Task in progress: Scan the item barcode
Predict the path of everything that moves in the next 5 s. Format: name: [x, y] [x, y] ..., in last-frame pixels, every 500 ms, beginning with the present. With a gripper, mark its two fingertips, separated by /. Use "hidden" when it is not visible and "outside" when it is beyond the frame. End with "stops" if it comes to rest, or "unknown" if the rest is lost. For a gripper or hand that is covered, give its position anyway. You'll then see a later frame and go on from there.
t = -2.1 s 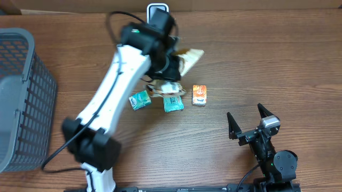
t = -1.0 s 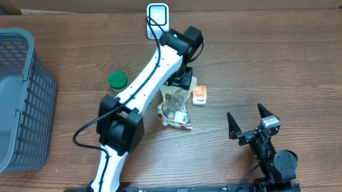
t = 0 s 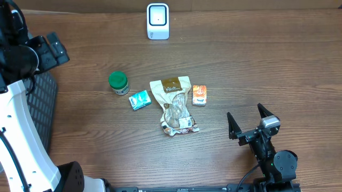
small orange packet: [199, 95] [199, 95] [199, 95] [199, 95] [199, 95] [199, 95] [199, 95] [199, 95] [197, 96] [198, 93] [203, 83]
robot's right gripper: [230, 114]/[257, 105] [230, 114]/[257, 105] [225, 117]/[251, 105] [225, 109]/[251, 96] [210, 90]/[227, 85] [209, 93]/[218, 95] [202, 99]/[211, 100] [204, 98]/[211, 99] [204, 99]/[209, 99] [201, 104]/[201, 104] [210, 87]/[210, 87]

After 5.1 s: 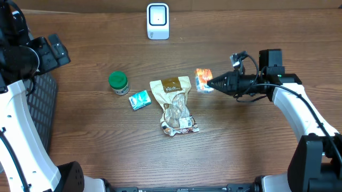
small orange packet: [204, 81] [204, 63] [204, 57] [182, 69] [173, 57] hidden hidden hidden hidden [230, 32] [261, 64]
robot's right gripper: [208, 84]/[208, 84] [209, 67]/[209, 67] [208, 62]/[208, 63] [183, 75]/[183, 75] [180, 76]/[180, 76] [169, 12]/[169, 12] [164, 7]/[164, 7] [163, 12]/[163, 12] [164, 17]/[164, 17] [233, 36]/[233, 36] [275, 77]/[275, 77]

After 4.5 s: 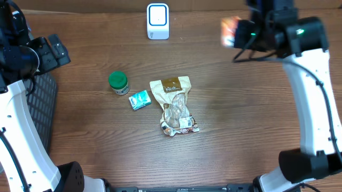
beige and brown snack pouch: [174, 105] [174, 105] [174, 105] [174, 105] [174, 105] [174, 105] [175, 105] [184, 100] [204, 86] [213, 79] [214, 87]
small orange packet: [230, 32] [263, 66] [284, 85] [290, 89] [290, 88] [290, 88] [291, 87] [291, 87] hidden [291, 87] [291, 87]
robot's right gripper: [238, 40]/[238, 40] [278, 79]/[278, 79] [290, 83]/[290, 83] [284, 83]/[291, 92] [227, 74]/[234, 77] [166, 104]/[174, 104] [152, 125]/[162, 124] [190, 116]/[202, 116] [221, 82]/[233, 86] [213, 54]/[223, 58] [197, 62]/[209, 66]

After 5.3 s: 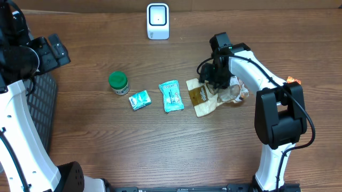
beige and brown snack pouch: [216, 95] [230, 101] [230, 101] [230, 101] [224, 102] [212, 97] [201, 94] [188, 98] [182, 106] [189, 112] [192, 113]
teal wipes packet: [172, 96] [172, 96] [172, 96] [172, 96] [172, 96] [172, 96] [170, 97] [166, 98] [162, 98] stops
robot's right gripper: [201, 82]/[215, 85] [227, 83]/[239, 86] [259, 93]/[275, 103] [250, 103]/[263, 112] [247, 100]/[247, 100] [235, 85]/[235, 85] [216, 88]/[216, 88] [190, 89]/[190, 89] [185, 86]/[186, 86] [191, 89]/[199, 88] [193, 91]/[201, 89]

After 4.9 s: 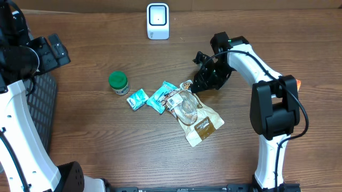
beige and brown snack pouch: [192, 113] [192, 113] [202, 103] [202, 103] [202, 103] [203, 103] [209, 101] stops
robot's left gripper: [27, 69]/[62, 53] [25, 65]/[61, 49] [58, 56]/[68, 51] [159, 65]/[159, 65] [190, 96]/[190, 96] [186, 99]/[186, 99] [192, 100]/[192, 100] [192, 84]/[192, 84] [197, 91]/[197, 91] [195, 93]/[195, 93] [196, 94]/[196, 93]
robot's right gripper: [194, 92]/[202, 89] [196, 90]/[196, 90] [217, 74]/[217, 74] [224, 78]/[227, 79] [226, 78]/[228, 79] [226, 79]/[228, 80] [224, 83]/[228, 85] [224, 85]/[228, 86] [224, 85]/[228, 86] [224, 87]/[228, 88] [219, 91]/[228, 93]

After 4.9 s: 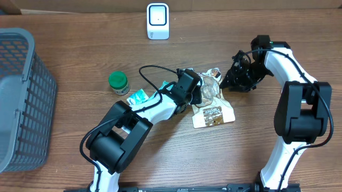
beige and brown snack pouch: [210, 99] [209, 100] [202, 101] [214, 96] [215, 86] [206, 75] [197, 64] [190, 46] [186, 17] [181, 9] [176, 15]
robot's left gripper: [196, 93]/[196, 93] [196, 94]/[196, 94] [195, 93]/[195, 93] [196, 94]/[196, 94] [157, 63]/[160, 63] [76, 68]/[103, 57] [60, 82]/[89, 70] [57, 83]/[87, 70] stops
robot's right gripper: [221, 88]/[229, 90] [210, 96]/[217, 98] [207, 103]/[207, 103] [221, 100]/[222, 100] [222, 86]/[222, 87] [199, 81]/[199, 81] [190, 78]/[190, 78] [210, 26]/[210, 26] outside [180, 16]/[180, 16] [179, 18]/[179, 18]

